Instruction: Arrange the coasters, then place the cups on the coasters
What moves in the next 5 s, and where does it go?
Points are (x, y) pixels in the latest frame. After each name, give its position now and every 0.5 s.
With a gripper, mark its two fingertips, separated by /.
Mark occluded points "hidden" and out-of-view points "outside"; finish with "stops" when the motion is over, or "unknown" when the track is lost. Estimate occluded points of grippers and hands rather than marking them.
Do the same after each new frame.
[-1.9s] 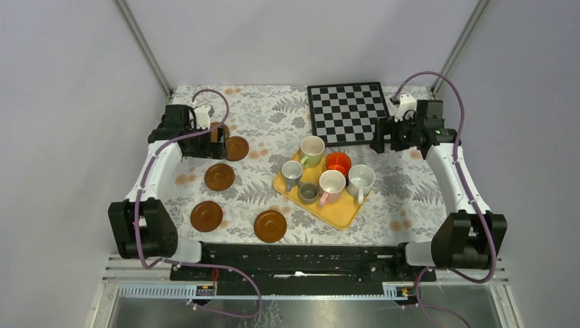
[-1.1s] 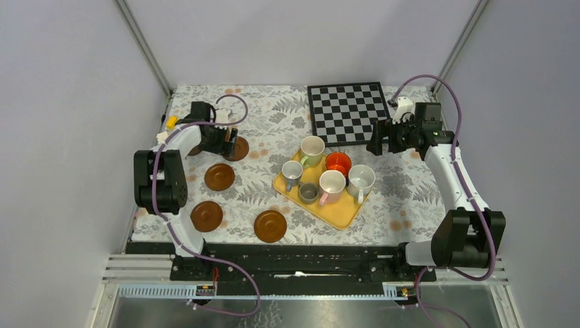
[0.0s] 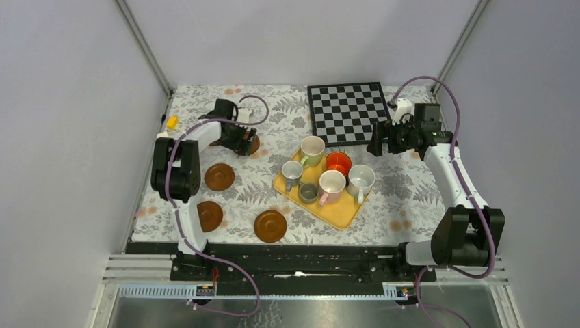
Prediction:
brown wooden coaster: (246, 143) (264, 130) stops
light brown wooden coaster: (216, 134) (216, 134) (216, 134) (216, 134) (216, 134) (216, 134) (218, 132) (228, 132) (238, 132) stops
robot's left gripper: (233, 147)/(250, 154) (251, 133)/(267, 140) (207, 124)/(227, 132) (196, 135)/(212, 145) (196, 128)/(210, 140) (200, 133)/(212, 146) (203, 133)/(214, 145) (215, 130)/(223, 145) (225, 131)/(232, 146) (209, 130)/(221, 141) (174, 144)/(192, 150)

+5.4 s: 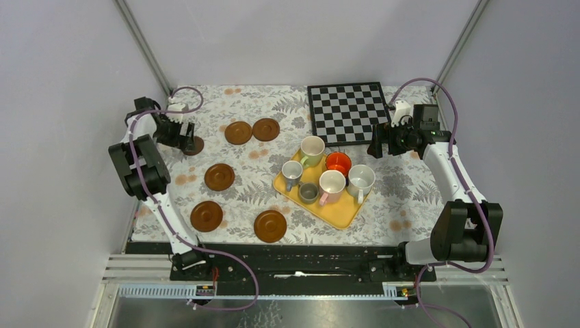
small dark brown coaster: (192, 146) (194, 146) (203, 145) (215, 145) (215, 145) (215, 143) (215, 138) hidden hidden hidden (214, 134)
robot's left gripper: (176, 144)/(195, 149) (180, 146)/(199, 149) (194, 143)/(212, 147) (205, 139)/(223, 143) (201, 152)/(216, 155) (207, 151)/(218, 153) (209, 148)/(219, 150) (212, 146)/(222, 148) (232, 150)/(240, 153) (234, 146)/(242, 149) (224, 146)/(239, 153)

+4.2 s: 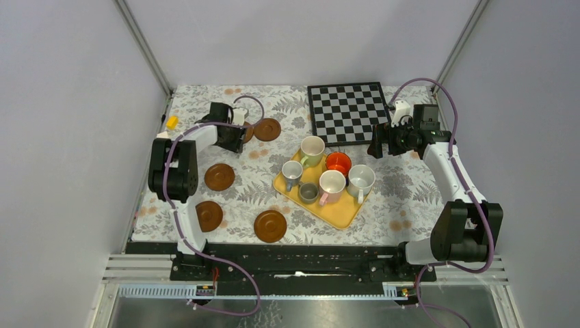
brown wooden coaster: (219, 177) (219, 177) (219, 177) (219, 177) (220, 176) (237, 169) (256, 160) (263, 159) stops
robot's left gripper: (234, 148)/(241, 151) (233, 145)/(243, 149) (202, 156)/(220, 165) (197, 185)/(216, 196) (202, 182)/(218, 193) (218, 173)/(232, 184) (240, 163)/(252, 176) (244, 164)/(257, 179) (206, 185)/(224, 200) (187, 203)/(204, 215) (188, 200)/(206, 212)

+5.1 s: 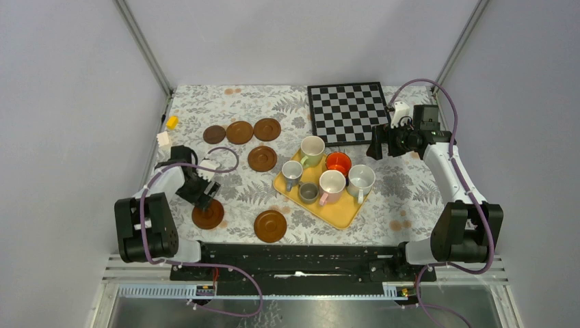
brown wooden coaster: (208, 214) (222, 186) (232, 168) (236, 162) stops
brown wooden coaster: (270, 226) (270, 226) (270, 226) (270, 226) (270, 226) (270, 226) (270, 226) (269, 226) (251, 215) (237, 205) hidden
robot's left gripper: (190, 199)/(207, 209) (207, 169)/(224, 178) (218, 155)/(234, 163) (219, 150)/(236, 157) (217, 145)/(235, 154) (243, 179)/(250, 198) (289, 210)/(284, 234) (296, 221)/(287, 244) (278, 214)/(271, 234) (239, 189)/(234, 209) (202, 172)/(200, 192)

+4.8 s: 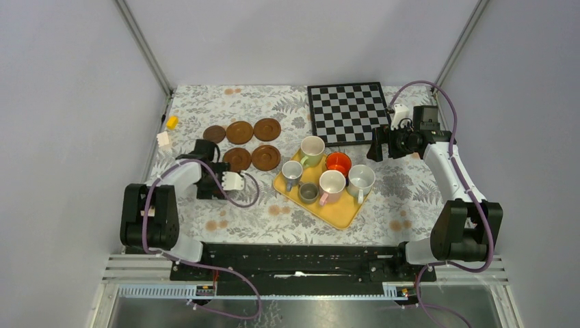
brown wooden coaster: hidden hidden hidden (216, 182) (214, 182) (203, 183) (204, 182) (204, 182) (206, 178) (206, 166) (208, 162)
robot's left gripper: (211, 177)/(209, 196) (190, 172)/(191, 190) (229, 173)/(230, 187) (239, 176)/(240, 190) (231, 174)/(232, 187) (219, 173)/(222, 186) (184, 182)/(195, 193) (186, 198)/(202, 206) (192, 187)/(207, 193) (192, 175)/(208, 180) (195, 172)/(211, 177)

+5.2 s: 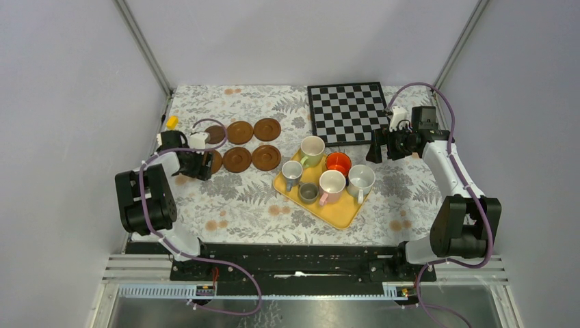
blue-grey mug with white interior: (292, 173) (292, 173) (292, 173) (292, 173) (292, 173) (292, 173) (292, 173) (291, 172) (277, 162) (242, 137) (226, 121)
robot's left gripper: (195, 171)/(211, 176) (194, 171)/(211, 176) (190, 162)/(212, 170) (202, 147)/(223, 152) (246, 161)/(268, 171) (267, 181)/(285, 187) (281, 182)/(293, 186) (284, 182)/(290, 184) (277, 181)/(279, 182) (235, 145)/(237, 145) (222, 130)/(224, 130)

